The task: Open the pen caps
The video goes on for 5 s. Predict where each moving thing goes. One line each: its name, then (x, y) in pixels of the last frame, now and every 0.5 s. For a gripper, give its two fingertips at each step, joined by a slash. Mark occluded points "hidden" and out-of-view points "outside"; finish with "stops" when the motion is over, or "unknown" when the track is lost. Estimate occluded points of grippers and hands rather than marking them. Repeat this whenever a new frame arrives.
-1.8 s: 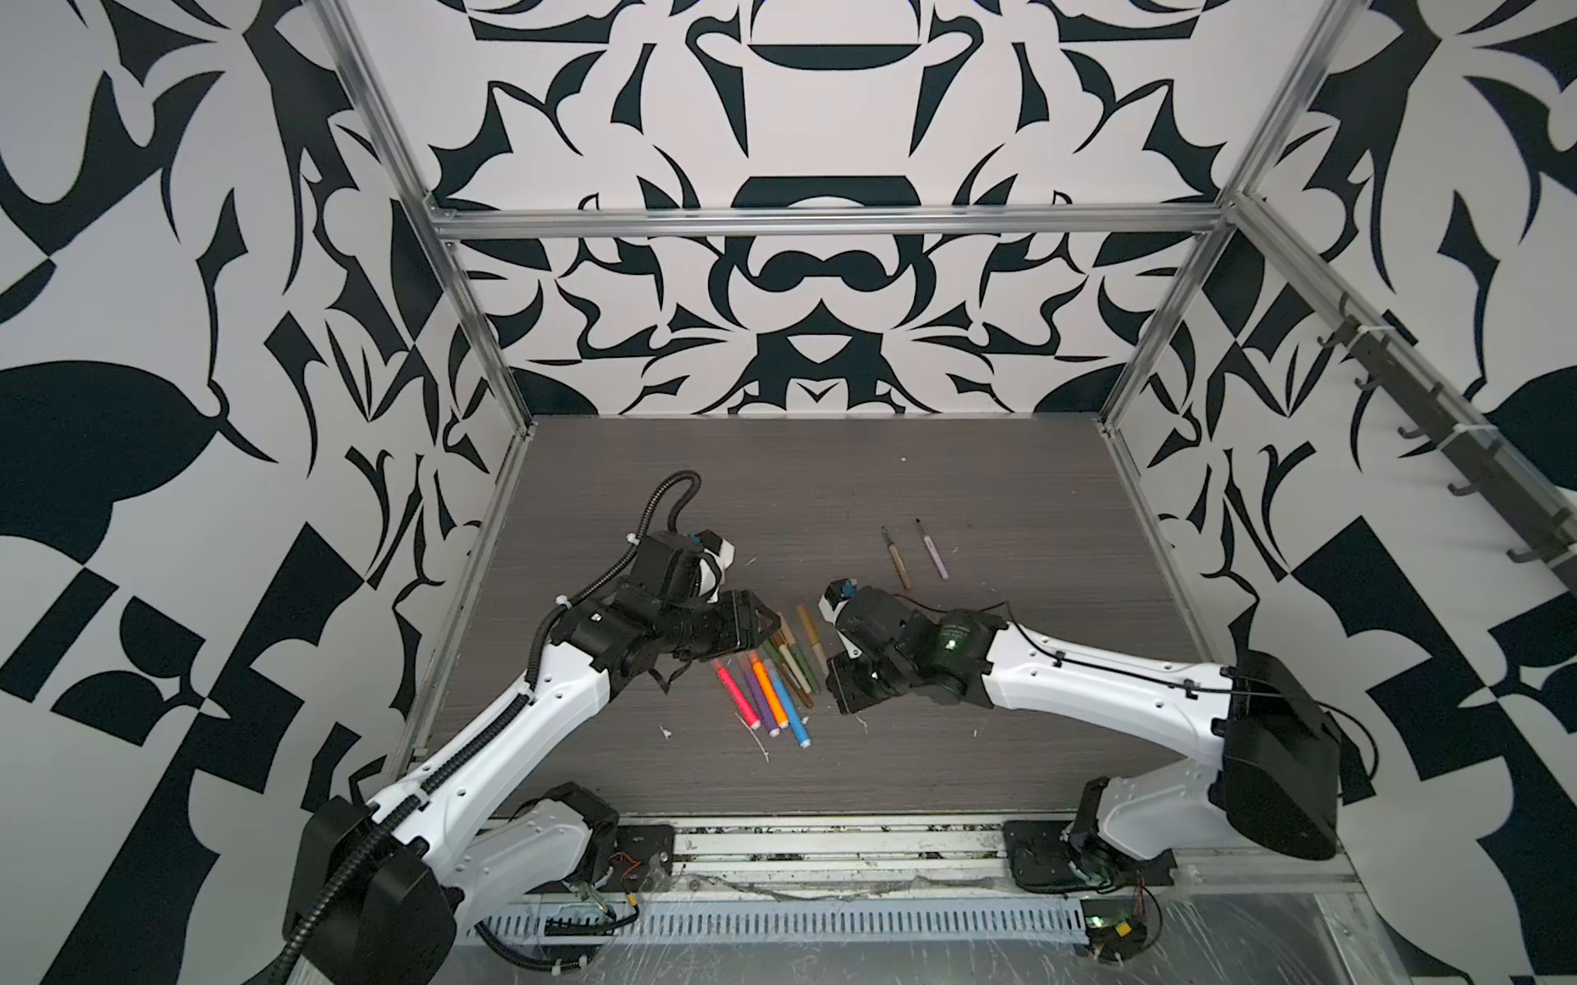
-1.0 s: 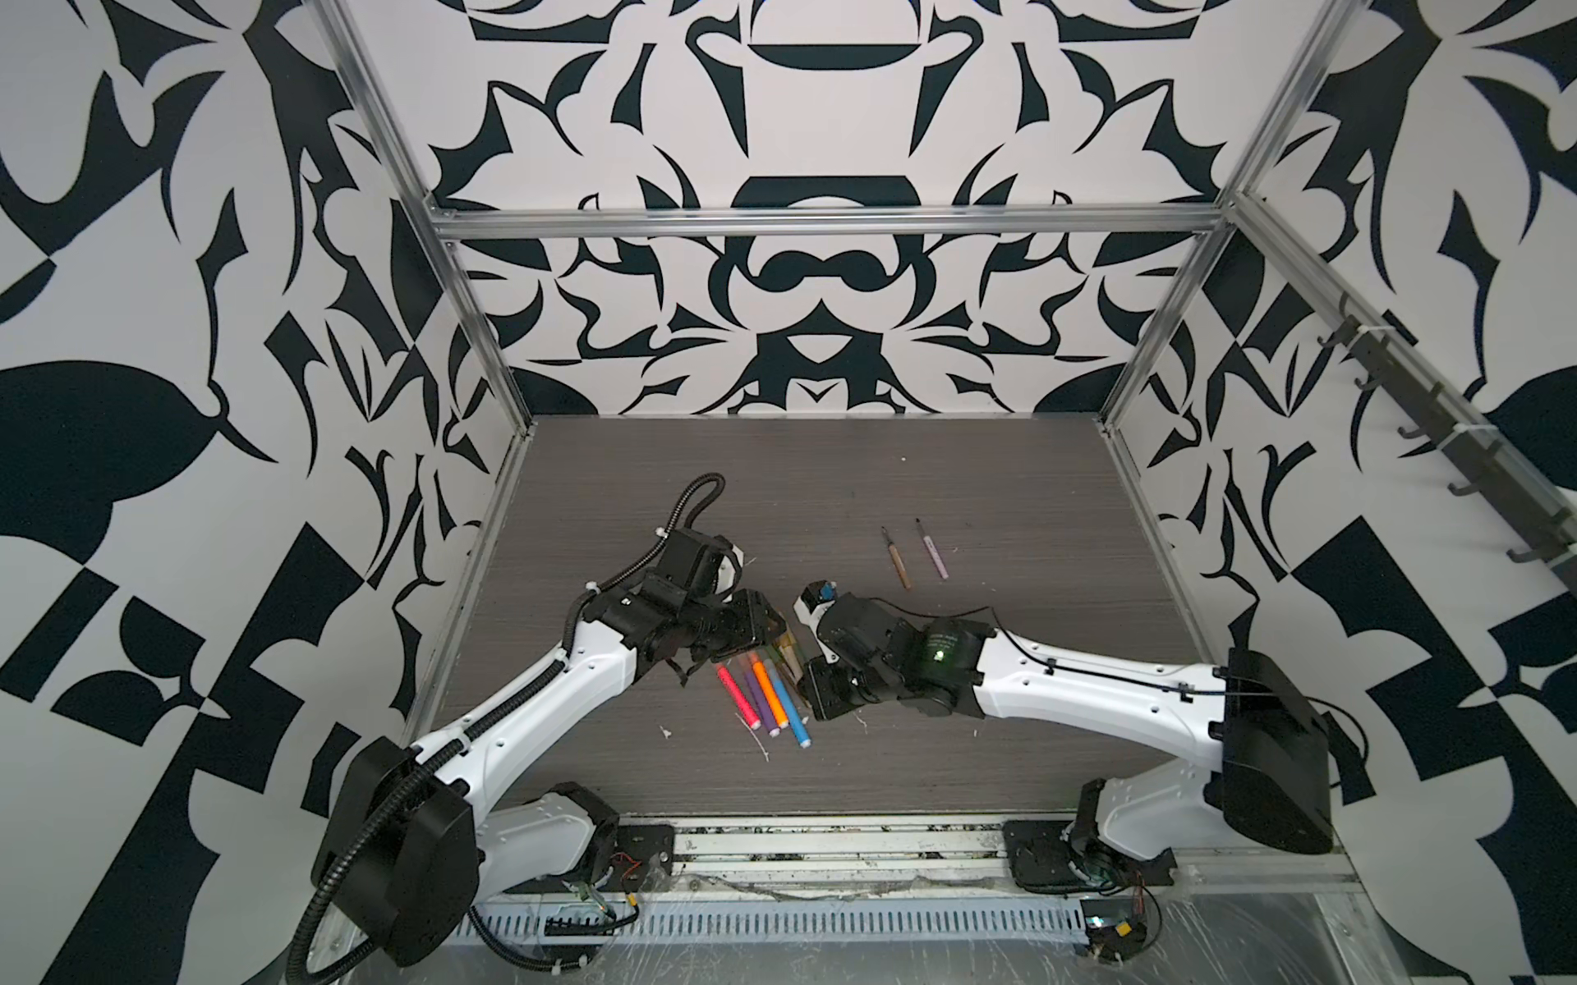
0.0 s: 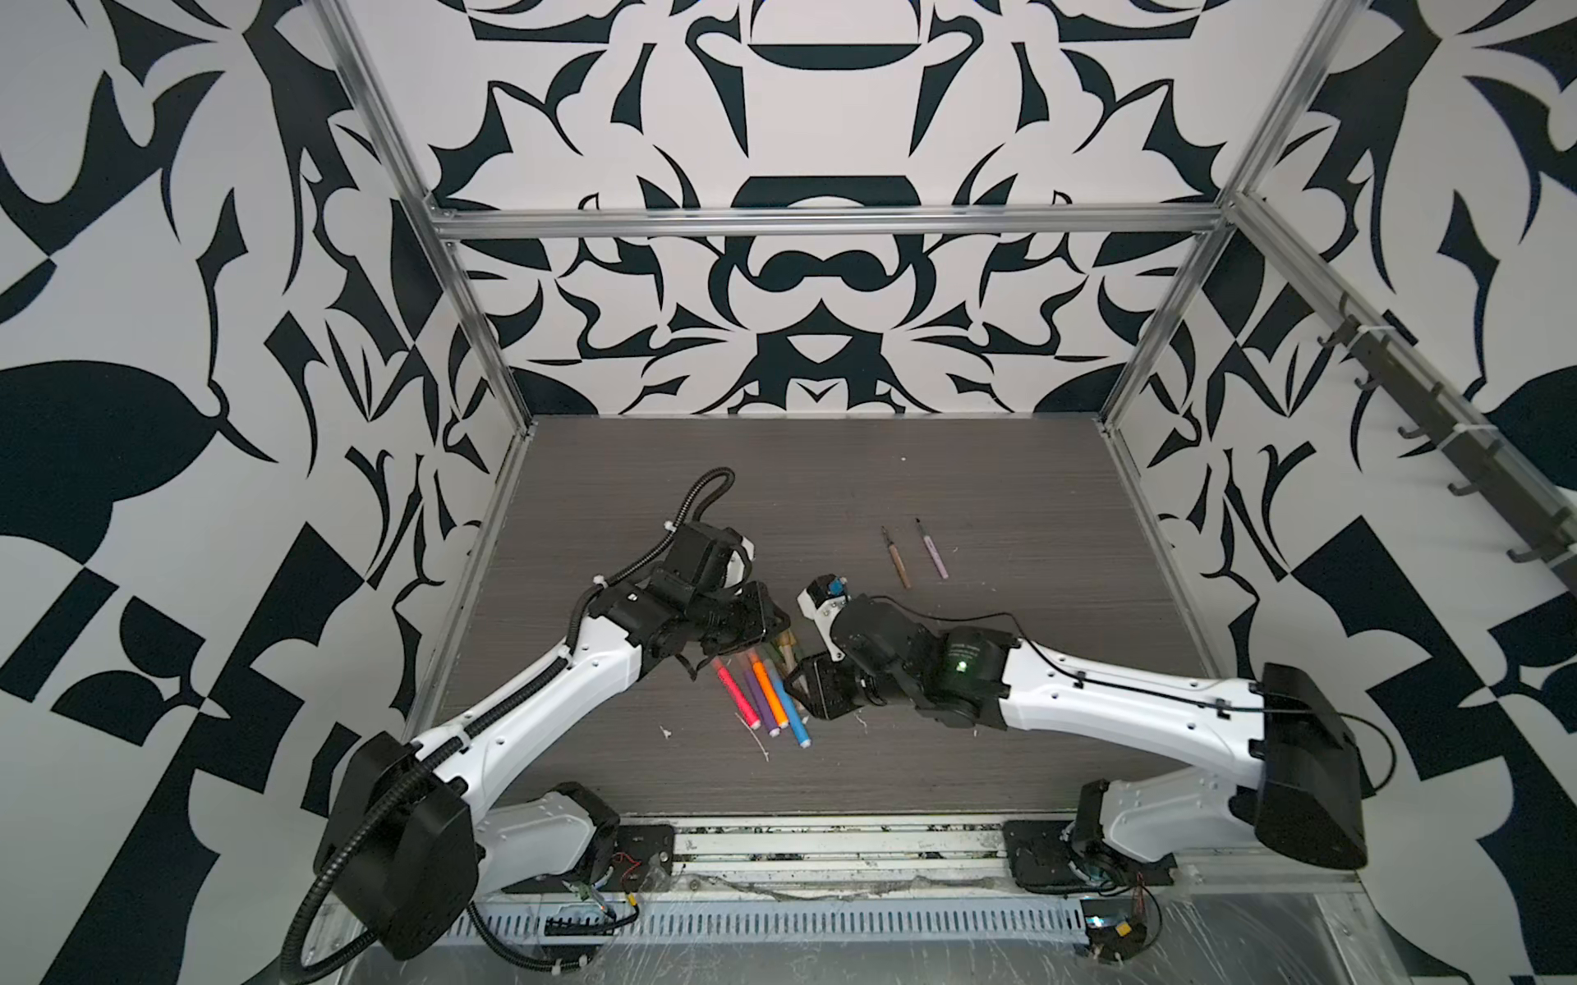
tan pen body: (793, 662) (793, 659) (793, 657) (791, 653) (784, 635) (771, 630) (806, 672) (857, 649) (873, 644) stops
ochre pen cap: (781, 633) (781, 628) (781, 625) (779, 620) (771, 598) (741, 544) (683, 473) (670, 523) (680, 549) (698, 556) (705, 559)
robot's left gripper: (781, 626)/(788, 623) (783, 616)/(790, 614) (777, 619)/(796, 610) (789, 618)/(791, 616) (768, 578)/(773, 575) (750, 560)/(756, 556) (677, 438)/(683, 435) (656, 550)/(661, 547) (676, 557)/(681, 555) (697, 558)/(702, 555) (706, 561)/(712, 558)
robot's right gripper: (786, 684)/(808, 676) (785, 677)/(796, 673) (783, 677)/(788, 676) (783, 679)/(788, 677) (766, 643)/(772, 642) (751, 626)/(756, 626) (795, 715)/(801, 713) (860, 668)/(865, 667) (869, 673)/(875, 672) stops

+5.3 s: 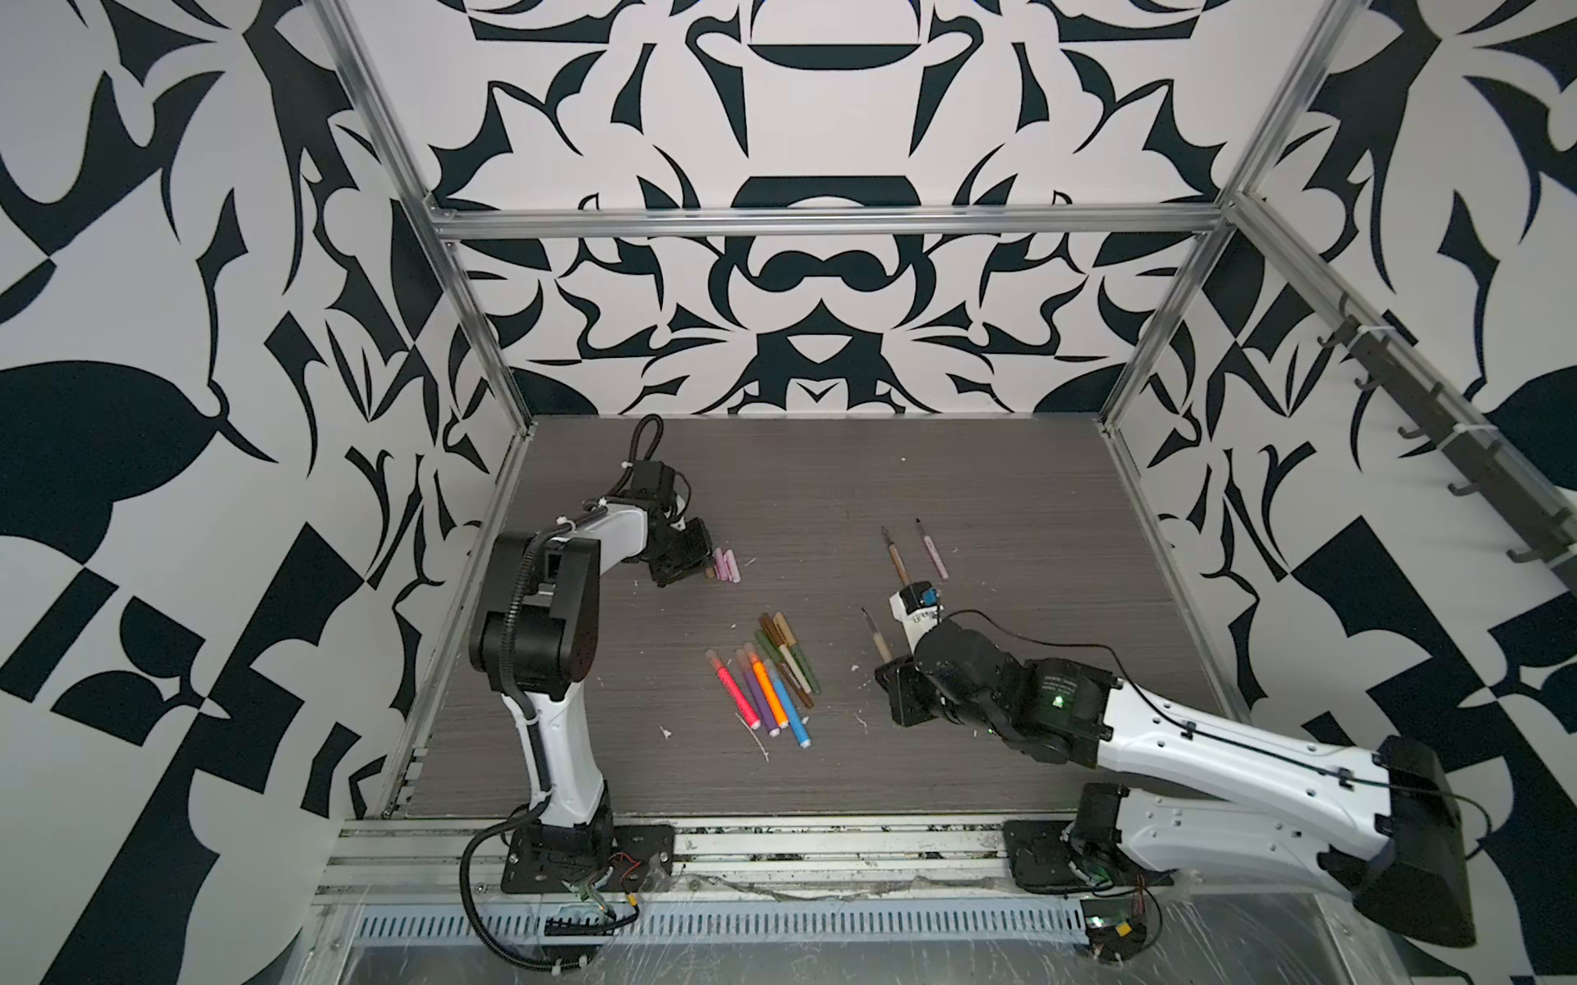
tan pen body: (882, 645) (889, 648) (904, 639) (932, 603) (928, 593) (925, 583) (921, 576) (919, 571) hidden hidden hidden
robot's right gripper: (877, 674)/(882, 673) (879, 675)/(885, 674) (899, 665)/(905, 664) (924, 627)/(930, 626) (925, 614)/(930, 613) (923, 614)/(929, 613) (922, 610)/(928, 609) (912, 584)/(918, 583) (898, 571)/(910, 569) stops

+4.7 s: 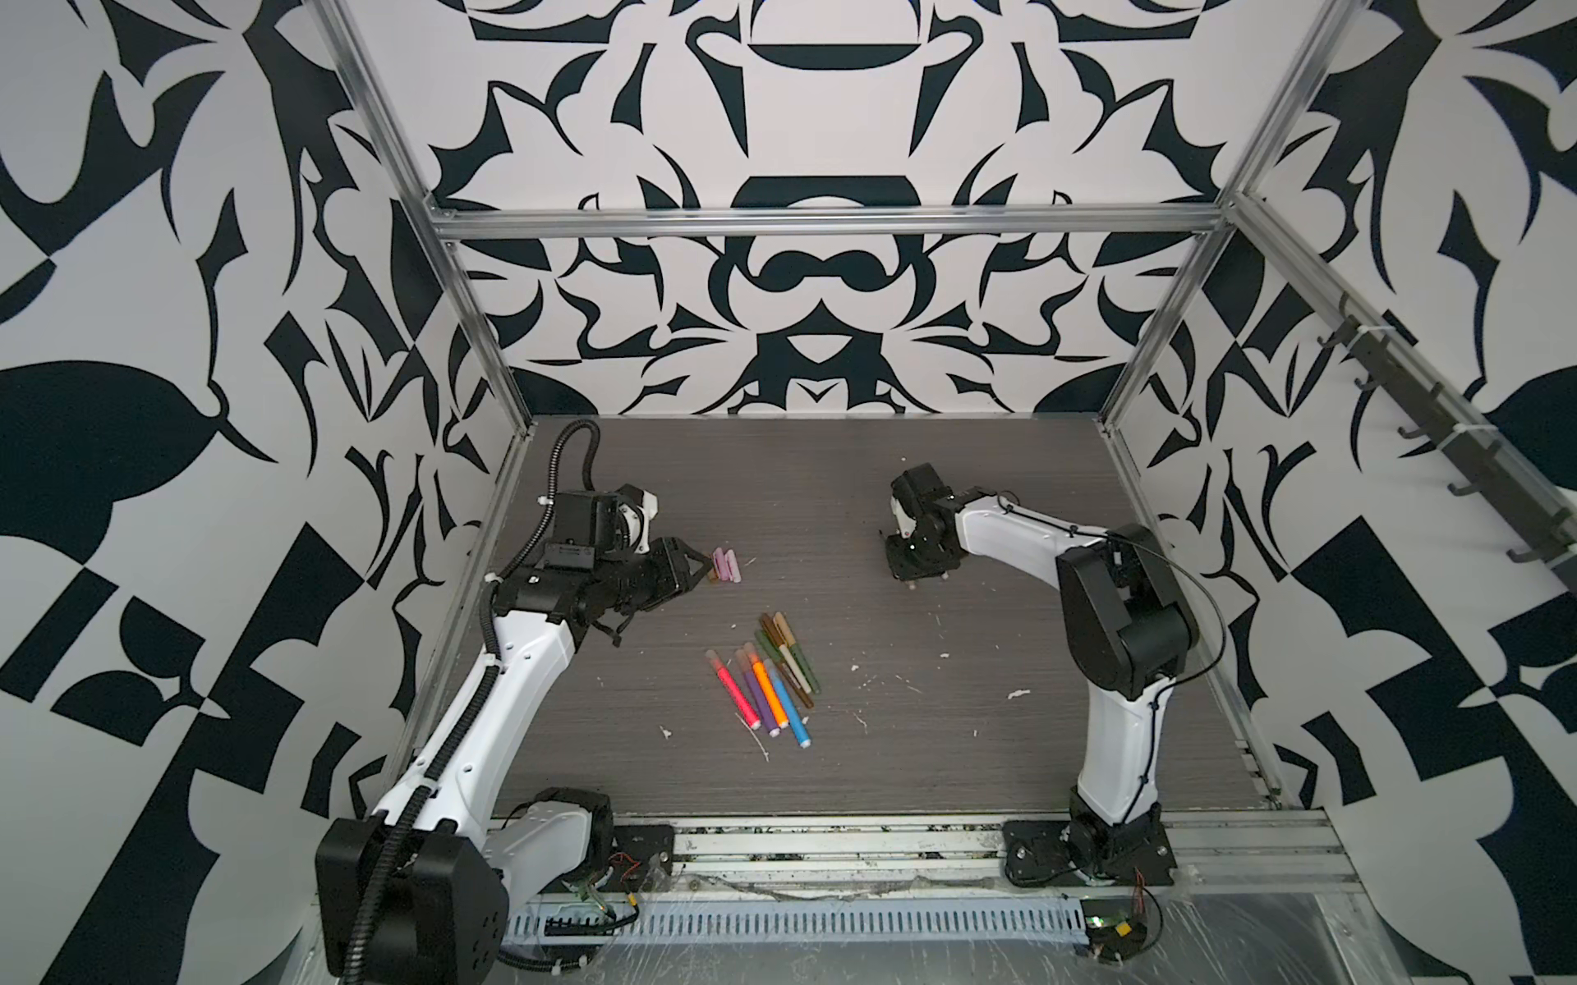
robot's left gripper: (690, 575)/(710, 565) (690, 576)/(710, 566) (691, 577)/(711, 567) (692, 577)/(711, 567) (692, 577)/(712, 567) (692, 577)/(712, 567) (692, 577)/(712, 567) (685, 590)/(705, 582) (676, 606)/(699, 600) stops
robot's right gripper: (900, 570)/(911, 568) (901, 569)/(928, 563) (930, 536)/(954, 535) (926, 552)/(938, 551) (925, 557)/(936, 557) (911, 559)/(923, 559) (906, 559)/(925, 559) (867, 595)/(887, 590) (821, 690)/(840, 680) (806, 675)/(823, 666) (809, 675)/(825, 667)

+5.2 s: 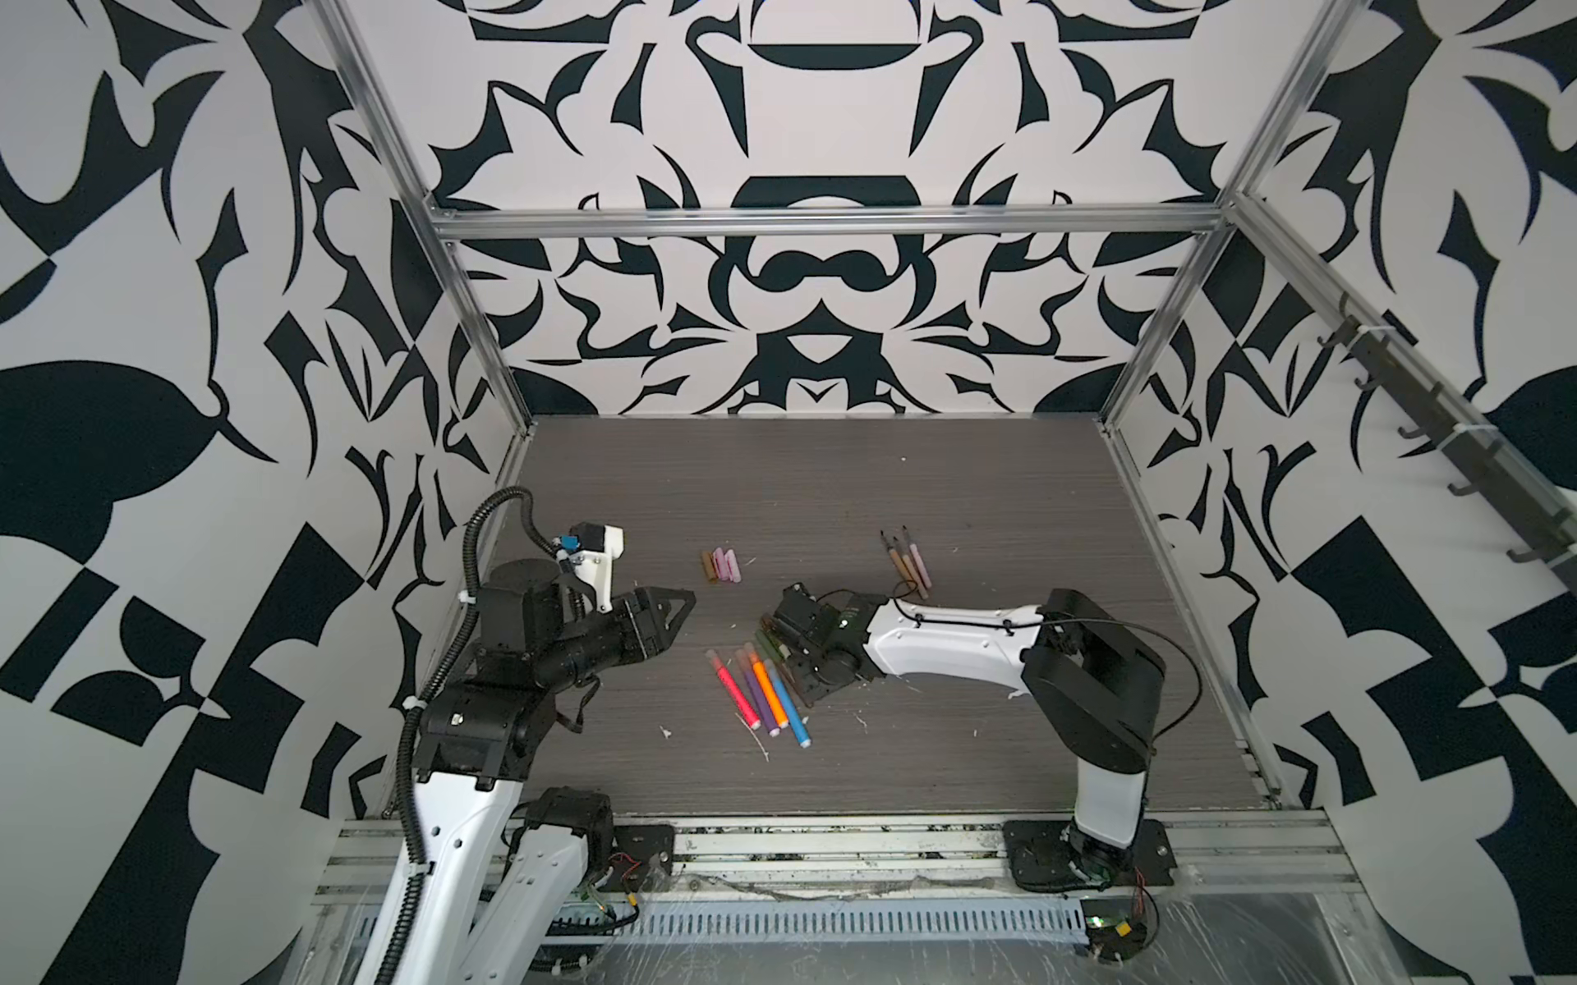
green pen body: hidden (811, 650) (821, 645) (838, 643) (833, 653) (833, 657) (833, 665) (845, 653) (840, 670) (849, 674) (849, 685)
tan pen cap: hidden (788, 630) (801, 621) (823, 613) (821, 623) (823, 630) (828, 633) (835, 618) (783, 526) (697, 537) (680, 569)
robot's left gripper: (671, 604)/(695, 598) (670, 604)/(694, 598) (672, 606)/(696, 599) (748, 638)/(774, 626) (790, 622)/(820, 614) (816, 624)/(831, 621) (829, 617)/(837, 615) (837, 608)/(844, 605) (778, 474)/(784, 470) (664, 555)/(672, 551) (673, 569)/(679, 564)
robot's right gripper: (813, 675)/(829, 667) (828, 670)/(843, 664) (831, 663)/(835, 661) (845, 672)/(849, 670) (837, 680)/(842, 679) (841, 680)/(846, 679) (838, 675)/(856, 670) (832, 669)/(838, 668) (819, 698)/(824, 697) stops

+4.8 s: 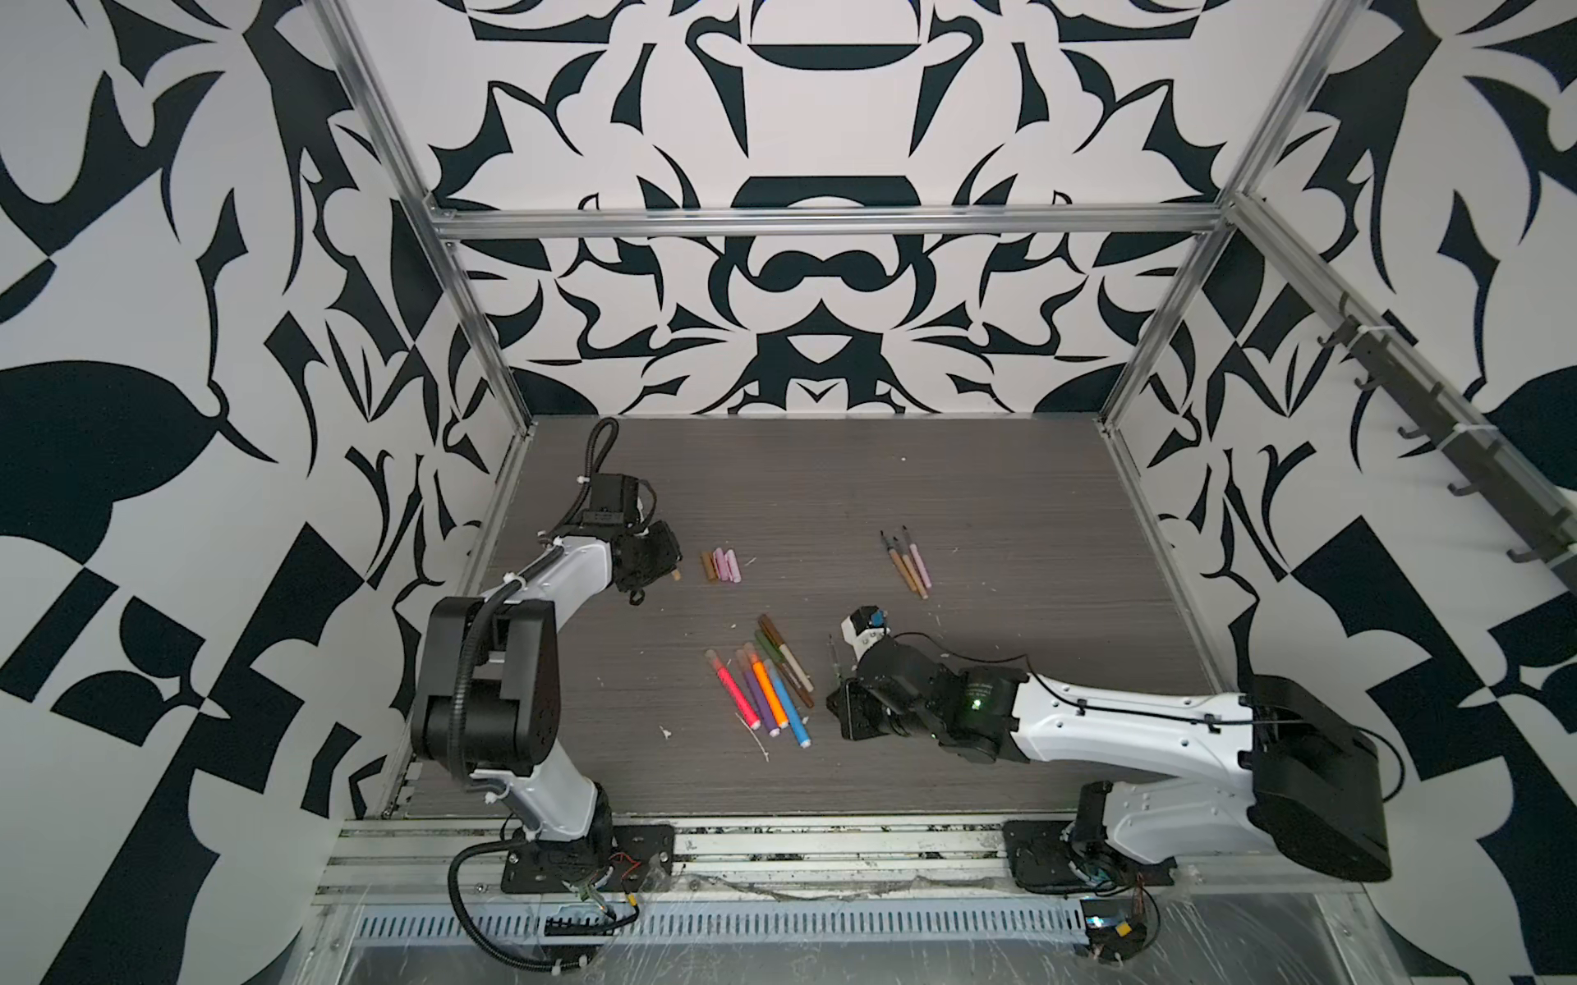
green pen body: (848, 685) (852, 685) (853, 685) (865, 667) (853, 589) hidden hidden hidden hidden (897, 569) (897, 569)
robot's left gripper: (668, 561)/(675, 557) (684, 571)/(690, 567) (688, 568)/(702, 556) (686, 572)/(701, 558) (692, 570)/(710, 561) (692, 585)/(710, 575) (693, 589)/(711, 578) (694, 587)/(712, 576) (698, 590)/(715, 579) (708, 621)/(722, 609) (708, 631)/(723, 619)
robot's right gripper: (829, 702)/(834, 702) (833, 701)/(839, 700) (838, 700)/(844, 699) (859, 675)/(865, 674) (873, 581)/(878, 578) (871, 587)/(875, 583) (882, 587)/(889, 581) (882, 587)/(892, 579) (881, 594)/(892, 588) (830, 690)/(837, 687) (799, 684)/(807, 679)

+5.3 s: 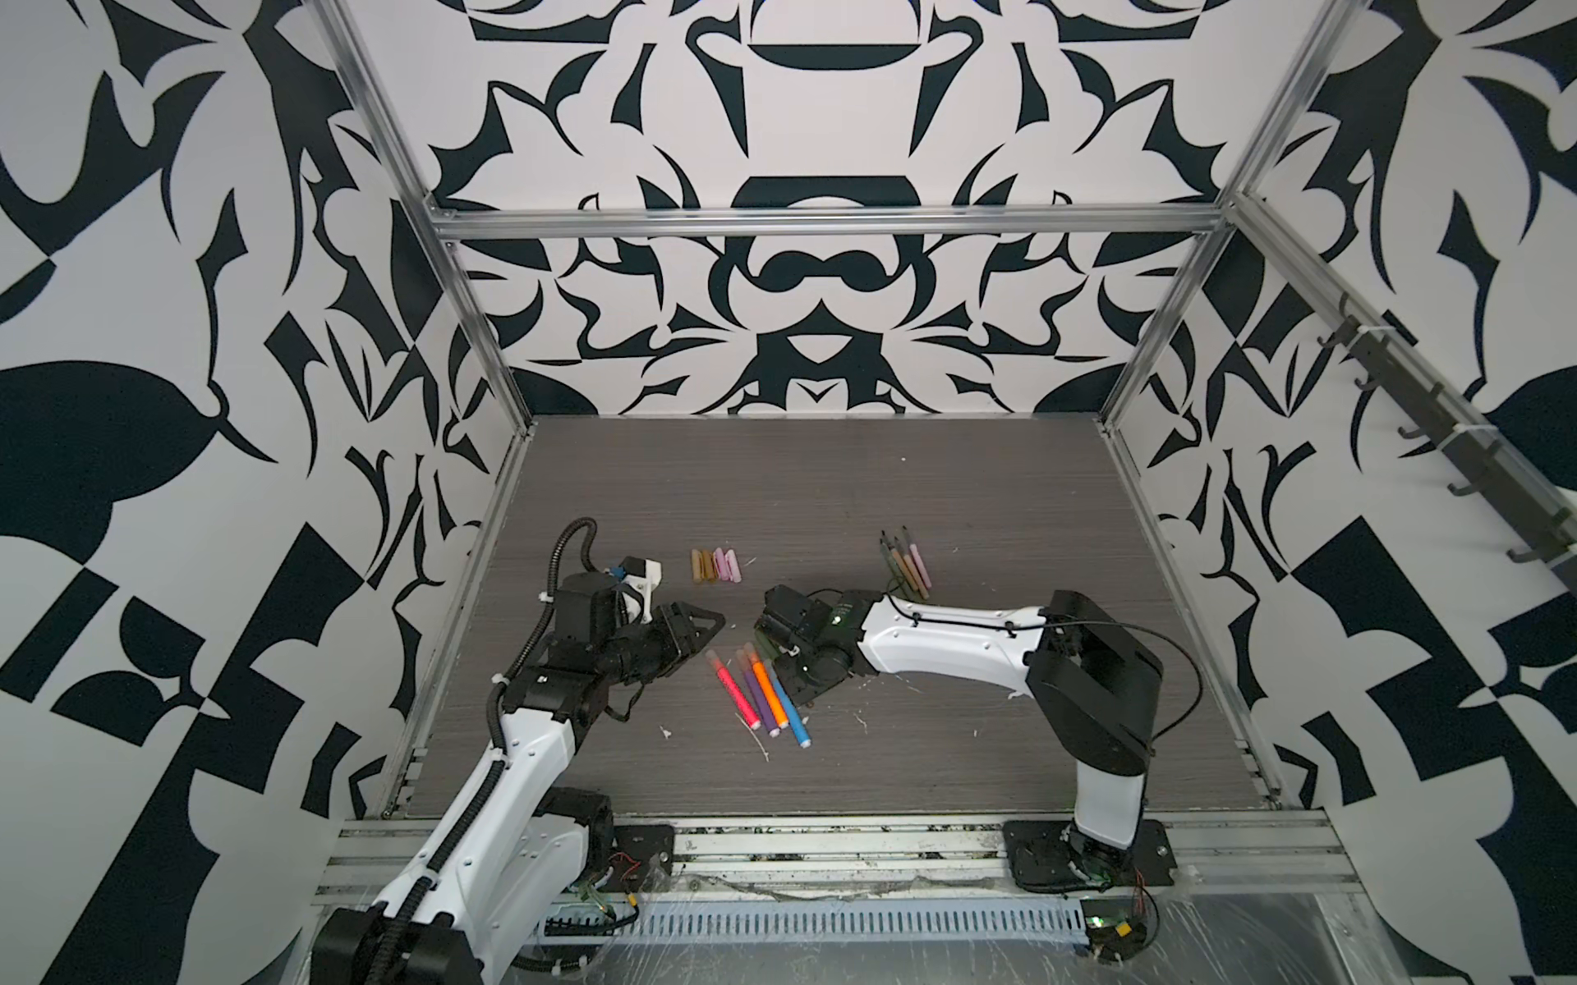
cream pen with brown cap: (786, 653) (788, 650) (793, 650) (860, 632) (843, 642) (825, 653) stops
robot's left gripper: (708, 632)/(723, 620) (709, 633)/(724, 621) (709, 635)/(724, 623) (727, 644)/(746, 630) (776, 643)/(797, 632) (800, 647)/(824, 638) (818, 628)/(833, 623) (821, 633)/(828, 630) (822, 620)/(828, 618) stops
robot's right gripper: (799, 679)/(807, 674) (802, 678)/(813, 672) (809, 674)/(815, 671) (873, 668)/(878, 666) (848, 686)/(852, 685) (835, 692)/(840, 691) (832, 694)/(837, 693) (831, 687)/(856, 680) (870, 670)/(915, 671) (834, 684)/(874, 679) (828, 684)/(846, 679)

